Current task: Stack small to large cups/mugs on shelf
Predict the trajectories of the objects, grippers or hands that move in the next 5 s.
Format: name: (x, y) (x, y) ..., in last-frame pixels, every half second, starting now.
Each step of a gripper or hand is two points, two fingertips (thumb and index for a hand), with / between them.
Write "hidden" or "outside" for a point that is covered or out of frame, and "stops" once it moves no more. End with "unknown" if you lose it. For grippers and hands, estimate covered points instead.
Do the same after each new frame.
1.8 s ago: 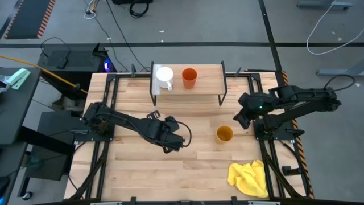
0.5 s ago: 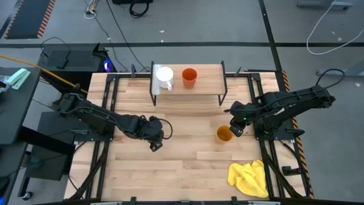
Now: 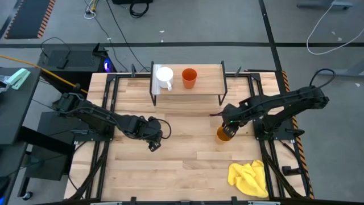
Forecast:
tall yellow-orange cup: (224, 135) (224, 135) (223, 134) (223, 134) (217, 111) (214, 82) (213, 76) stops
robot's right gripper: (229, 128)/(232, 124) (228, 129)/(232, 125) (228, 129)/(230, 127) (228, 129)/(229, 129) (224, 103)/(224, 103) (221, 76)/(221, 76) (220, 67)/(220, 67) stops

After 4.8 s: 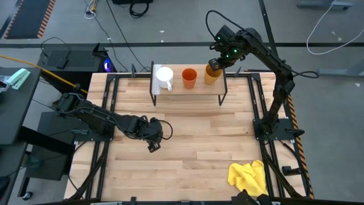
robot's left gripper: (155, 135)/(155, 135) (155, 135)/(155, 135) (155, 135)/(155, 135) (155, 134)/(155, 135) (155, 135)/(155, 135) (157, 135)/(157, 136) (157, 131)/(157, 132) (141, 120)/(141, 120) (128, 113)/(128, 114) (126, 122)/(126, 123) (125, 135)/(125, 136)
robot's right gripper: (219, 69)/(220, 69) (219, 69)/(220, 69) (218, 69)/(220, 69) (219, 68)/(221, 67) (226, 63)/(228, 62) (238, 71)/(239, 70) (240, 88)/(241, 86) (245, 98)/(245, 96) (248, 110)/(247, 108) (247, 114)/(245, 112) (251, 111)/(249, 109)

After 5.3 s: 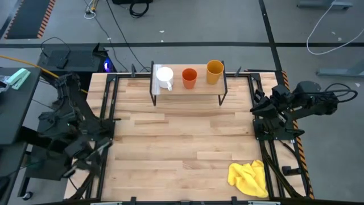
robot's left gripper: (103, 175)/(101, 176) (107, 163)/(106, 164) (107, 144)/(106, 145) (101, 137)/(100, 138) (106, 141)/(104, 142) (115, 148)/(114, 149) (119, 151)/(119, 152) (122, 152)/(121, 153) (129, 153)/(128, 154) stops
robot's right gripper: (252, 113)/(250, 111) (256, 124)/(253, 122) (276, 117)/(273, 115) (287, 113)/(283, 110) (277, 117)/(273, 115) (270, 123)/(266, 120) (260, 129)/(257, 127) (253, 132)/(250, 130) (239, 140)/(237, 138) (233, 134)/(231, 132) (232, 134)/(231, 132)

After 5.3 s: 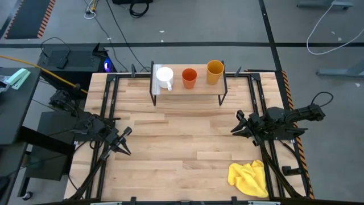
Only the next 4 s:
human hand: outside outside outside outside (0, 194)/(5, 190) (0, 187)/(5, 182) stops

